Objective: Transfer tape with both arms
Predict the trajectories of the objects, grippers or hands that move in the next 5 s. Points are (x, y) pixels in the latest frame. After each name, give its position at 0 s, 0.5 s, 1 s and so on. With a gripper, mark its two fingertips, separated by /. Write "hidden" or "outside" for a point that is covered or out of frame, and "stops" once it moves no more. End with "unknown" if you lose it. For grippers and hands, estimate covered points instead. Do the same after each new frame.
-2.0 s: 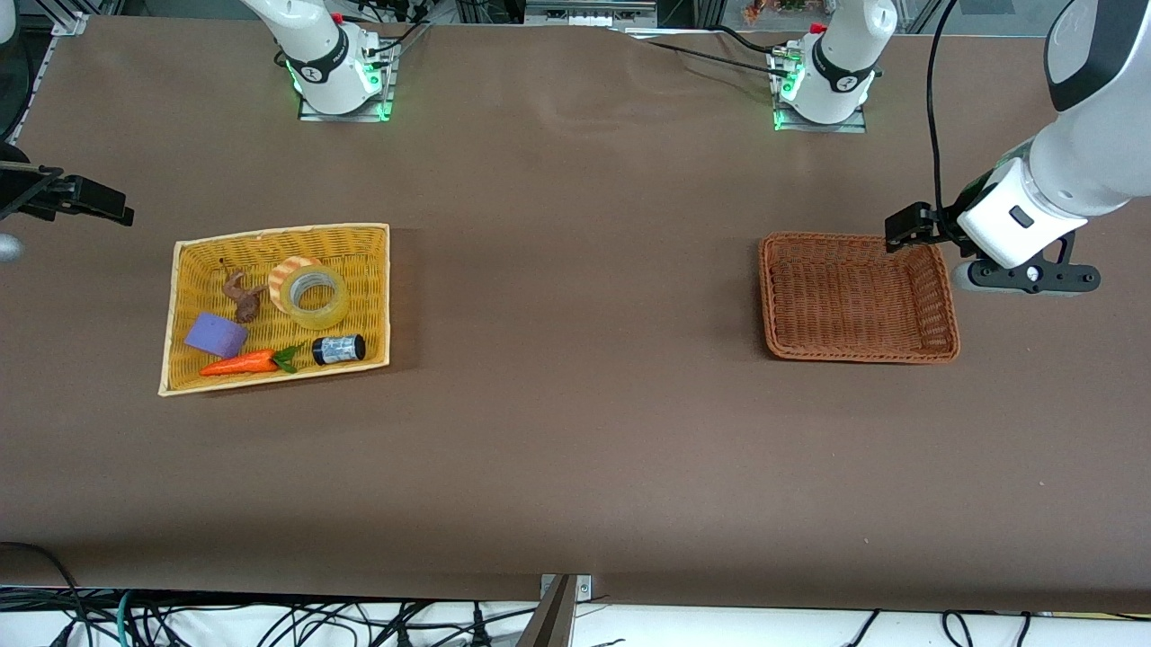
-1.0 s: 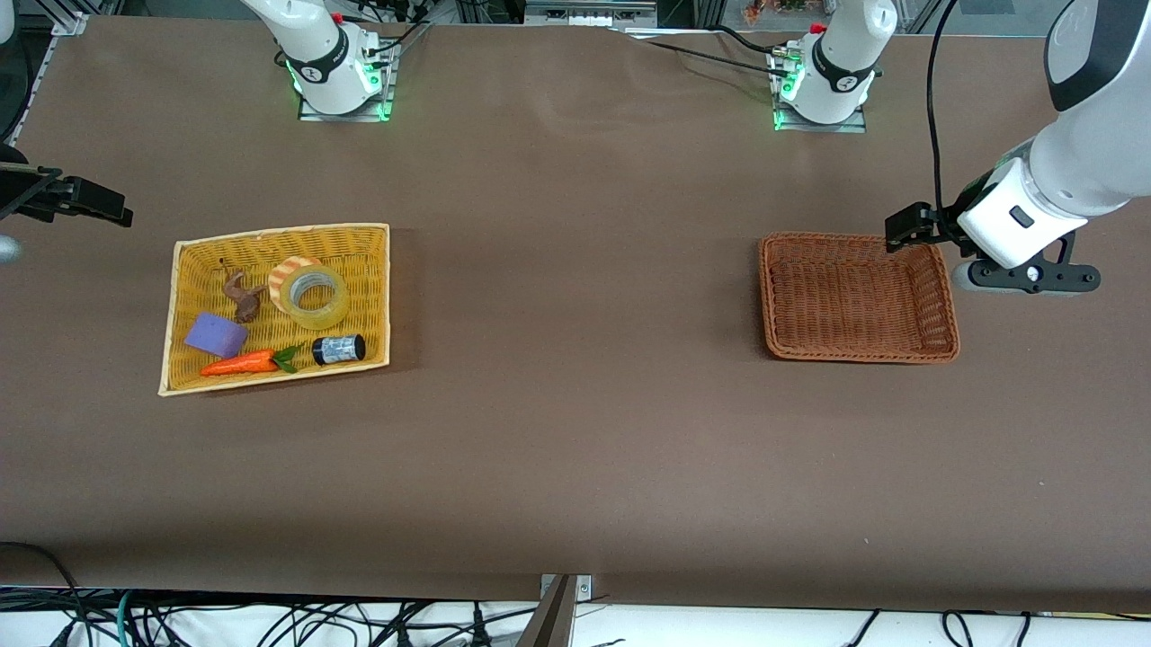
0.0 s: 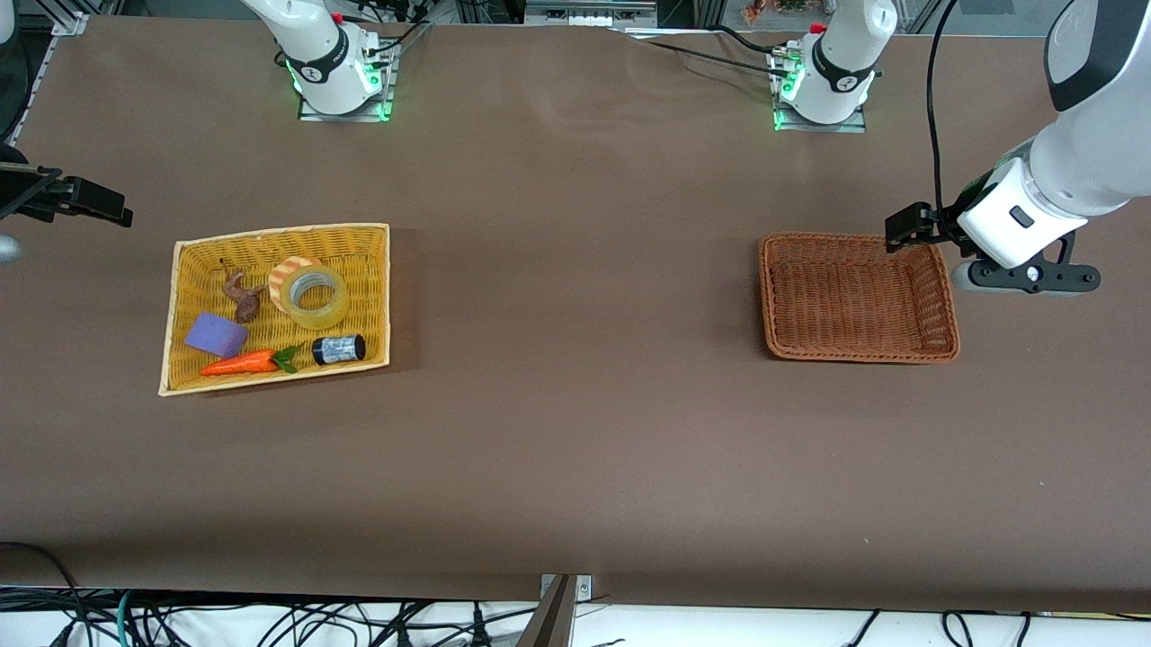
robot's right gripper: (56, 215)/(127, 220) (57, 216)/(128, 221) (62, 218)/(133, 222) (100, 233)/(169, 233) (199, 298)/(258, 293) (240, 311)/(292, 305) (253, 311)/(303, 303) (255, 312)/(303, 302) (261, 314)/(309, 305) (267, 315)/(307, 307) (283, 313)/(294, 311)

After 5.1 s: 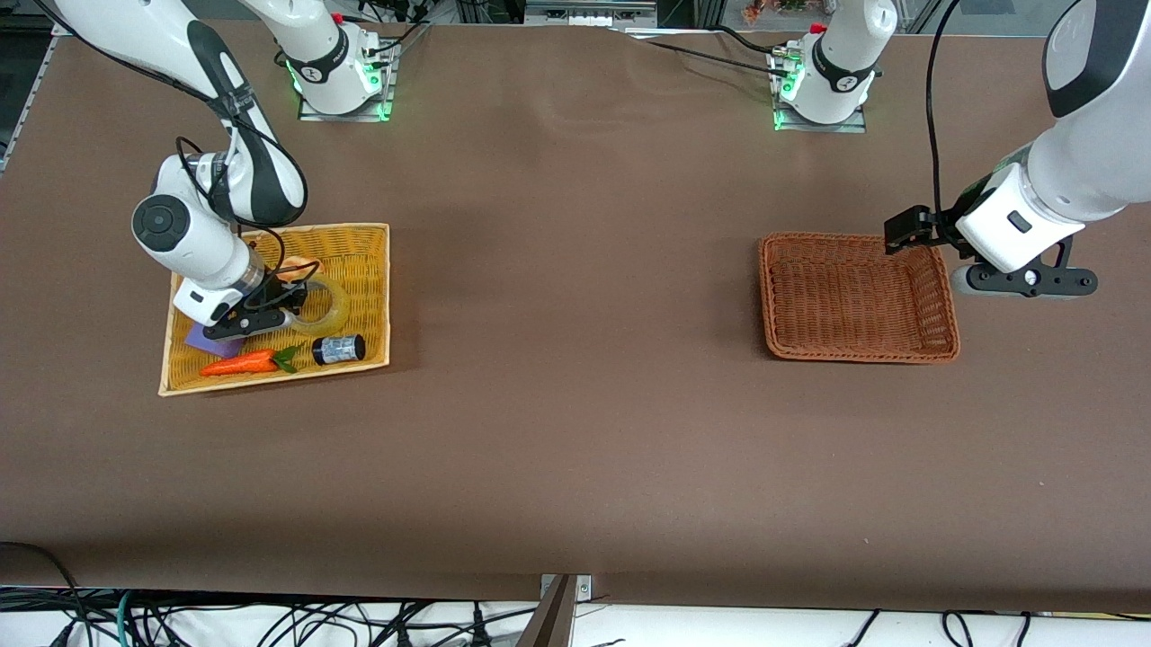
yellow tape roll: (315, 302) (324, 300) (424, 304) (538, 309) (575, 306) stops
robot's left gripper: (890, 246)/(957, 250) (890, 247)/(957, 251) (890, 247)/(958, 251) (890, 247)/(958, 251) (891, 247)/(958, 251) (890, 247)/(958, 251) (890, 247)/(958, 251) (889, 247)/(956, 251) (861, 237)/(927, 244) (816, 239)/(880, 244) (696, 267)/(750, 266)
robot's right gripper: (283, 313)/(294, 311) (279, 307)/(291, 305) (384, 303)/(398, 303) (497, 307)/(510, 309) (539, 305)/(551, 307) (549, 311)/(560, 313) (549, 312)/(566, 314) (528, 309)/(576, 316) (421, 334)/(479, 335) (220, 337)/(285, 335) (116, 301)/(189, 299)

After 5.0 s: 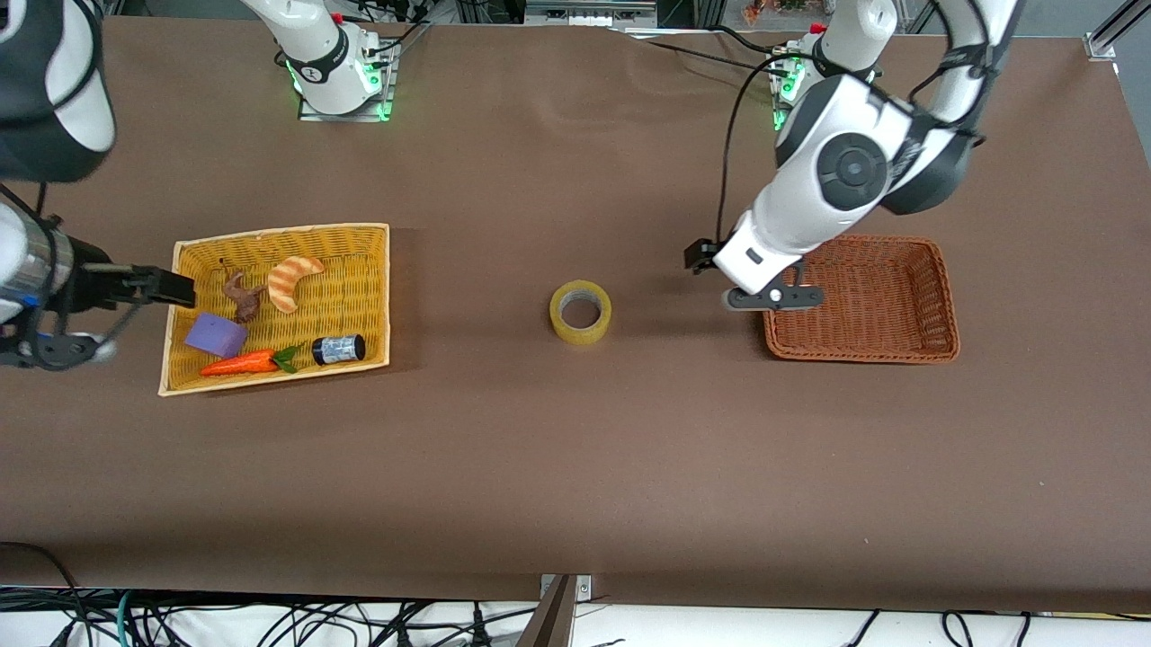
yellow tape roll: (581, 313) (581, 313) (581, 313) (581, 313) (577, 316) (644, 304) (742, 285) (819, 281) (824, 295) stops
robot's left gripper: (696, 267)/(750, 266) (638, 284)/(687, 276) (596, 296)/(641, 288) (579, 308)/(621, 300) (590, 311)/(606, 308) (620, 302)/(631, 301) (776, 279)/(788, 280) (842, 285)/(853, 288) (839, 296)/(860, 303) (849, 280)/(898, 296) (910, 217)/(975, 240)
robot's right gripper: (116, 301)/(189, 299) (6, 216)/(90, 224) (49, 202)/(126, 209) (60, 208)/(134, 215) (68, 213)/(141, 218) (68, 213)/(141, 218) (68, 213)/(141, 218) (70, 213)/(142, 218) (75, 215)/(147, 219) stops

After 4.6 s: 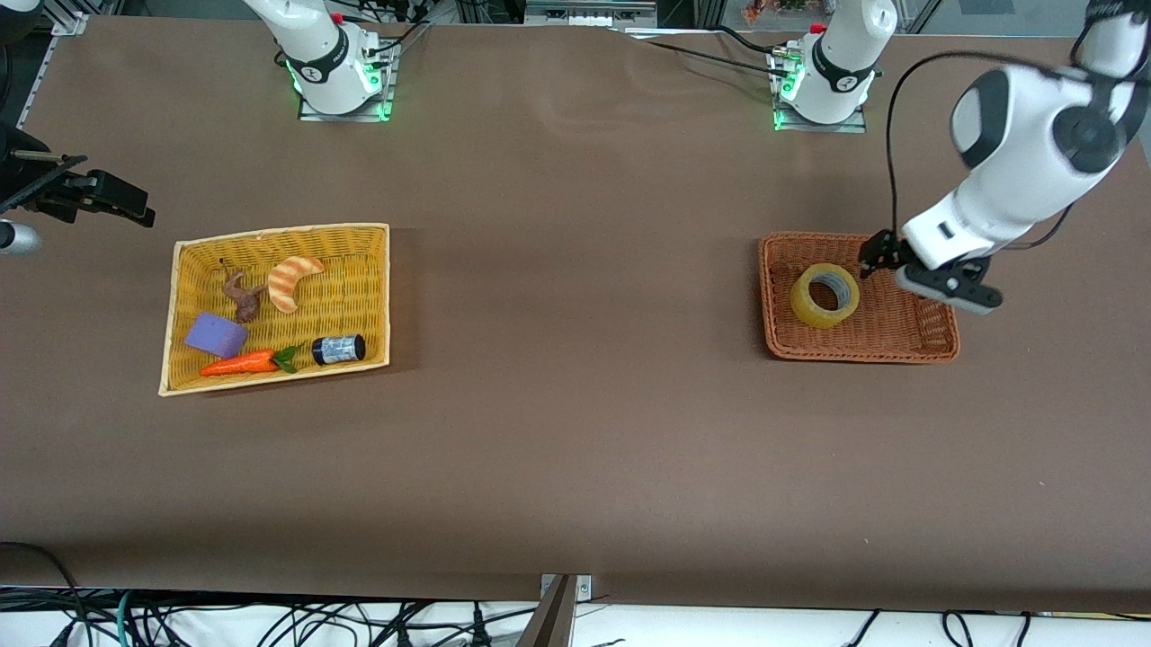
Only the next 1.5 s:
robot's left gripper: (864, 274)/(918, 292) (921, 197)/(990, 220) (924, 216)/(994, 227) (931, 219)/(1001, 228)

